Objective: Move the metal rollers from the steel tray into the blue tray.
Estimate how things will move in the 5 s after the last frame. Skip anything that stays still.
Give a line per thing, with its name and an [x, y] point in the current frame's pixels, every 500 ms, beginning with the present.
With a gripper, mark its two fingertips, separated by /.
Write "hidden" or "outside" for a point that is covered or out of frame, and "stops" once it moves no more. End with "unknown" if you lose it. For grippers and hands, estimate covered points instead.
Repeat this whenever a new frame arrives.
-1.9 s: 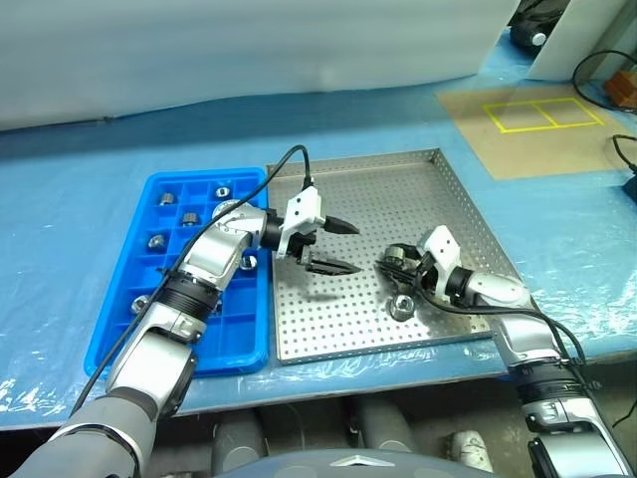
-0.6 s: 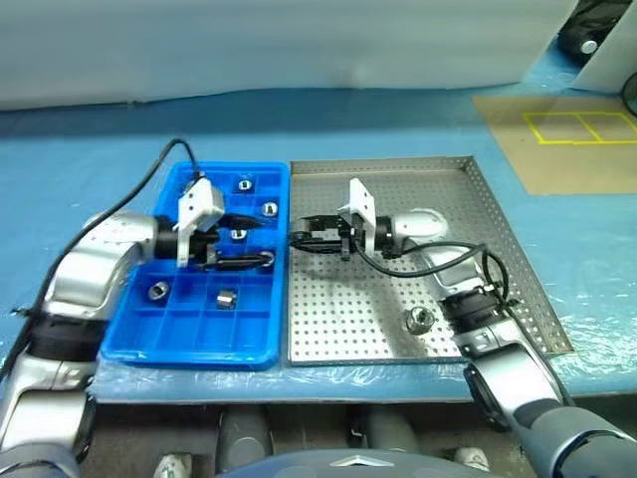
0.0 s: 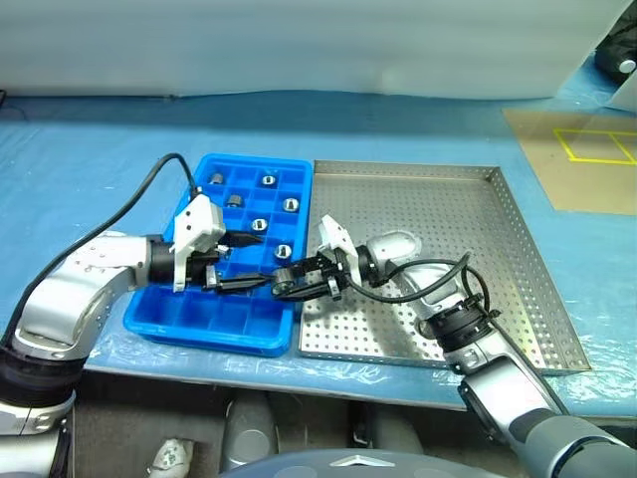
metal roller: [283, 281] [272, 292] [260, 300] [243, 306] [229, 312] [225, 315] [223, 316] [221, 314] [226, 312] hidden [233, 310]
metal roller: [427, 325] hidden hidden hidden hidden [420, 319] [418, 317] [415, 315] hidden hidden hidden
left gripper: [263, 240]/[273, 278] [265, 256]/[263, 298] [240, 261]/[238, 306] [240, 266]/[240, 312] [241, 265]/[243, 311] [246, 240]/[246, 282] [249, 239]/[249, 279] [235, 244]/[240, 285] [200, 249]/[212, 289] [180, 253]/[195, 293] [176, 234]/[195, 272]
right gripper: [276, 273]/[275, 298] [266, 283]/[265, 307] [263, 278]/[264, 306] [257, 269]/[260, 300] [257, 255]/[260, 289] [277, 219]/[276, 254] [272, 238]/[281, 275] [256, 268]/[279, 304] [206, 288]/[235, 321] [194, 300]/[228, 324] [206, 309]/[243, 322]

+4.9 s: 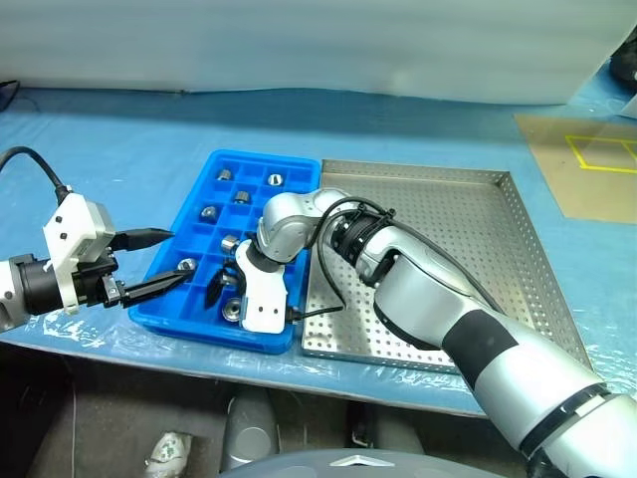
metal roller: [233, 311] [234, 309] [234, 310] [233, 312] [239, 307] [242, 302] [246, 297] [257, 303] [251, 324] [257, 318] [256, 316]
metal roller: hidden hidden hidden hidden [430, 325] [427, 322] [423, 319] stops
left gripper: [174, 234]/[193, 272] [184, 236]/[203, 273] [188, 235]/[207, 272] [193, 228]/[210, 266] [203, 224]/[216, 263] [216, 220]/[228, 259] [228, 217]/[240, 255] [239, 214]/[248, 252] [245, 215]/[251, 254] [252, 220]/[257, 258] [286, 232]/[288, 272]
right gripper: [206, 309]/[243, 323] [207, 311]/[245, 319] [228, 312]/[239, 310] [228, 314]/[239, 311] [235, 305]/[246, 304] [239, 300]/[250, 299] [244, 294]/[255, 293] [254, 299]/[266, 298] [246, 317]/[264, 318] [254, 286]/[288, 298] [327, 196]/[334, 233]

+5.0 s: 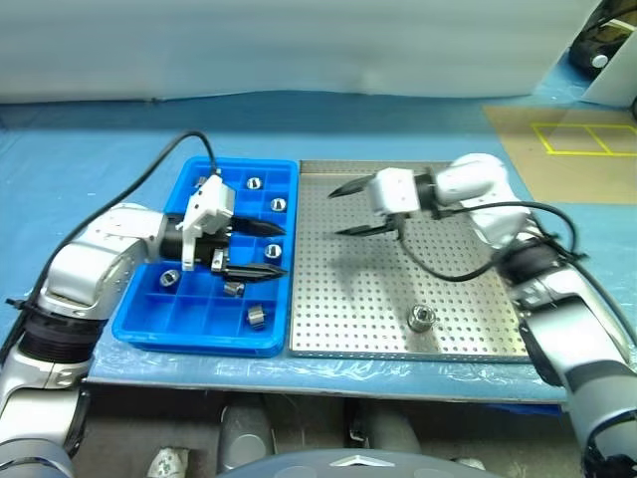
metal roller: [256, 316] [247, 320] [241, 326] [245, 326] [245, 326] [245, 326] [240, 327] [248, 324] [261, 317] [270, 314] [270, 314]
metal roller: [421, 318] [408, 311] [401, 308] [405, 310] [405, 310] [410, 302] [377, 253] [239, 229] [211, 280] [205, 290] [209, 292]
left gripper: [286, 232]/[288, 272] [348, 270]/[336, 313] [348, 281]/[331, 321] [347, 277]/[335, 318] [345, 281]/[333, 323] [341, 278]/[332, 319] [324, 254]/[320, 294] [234, 221]/[239, 260] [136, 220]/[156, 258] [102, 232]/[126, 270] [138, 266]/[156, 307]
right gripper: [327, 196]/[334, 233] [421, 255]/[416, 290] [409, 293]/[402, 328] [419, 294]/[411, 327] [389, 291]/[379, 321] [406, 294]/[401, 313] [374, 246]/[368, 264] [237, 218]/[236, 247] [207, 269]/[210, 297] [201, 279]/[204, 307] [205, 281]/[209, 307]

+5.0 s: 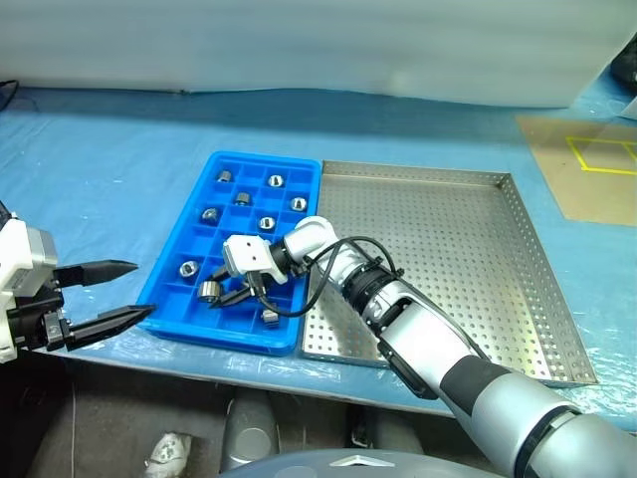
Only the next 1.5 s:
metal roller: [209, 292] [206, 303] [207, 306] [197, 313]
left gripper: [138, 266]/[156, 307] [140, 265]/[160, 304] [184, 245]/[198, 284] [245, 218]/[253, 253]
right gripper: [205, 281]/[209, 307] [201, 288]/[212, 318] [195, 247]/[202, 294] [360, 191]/[347, 225]

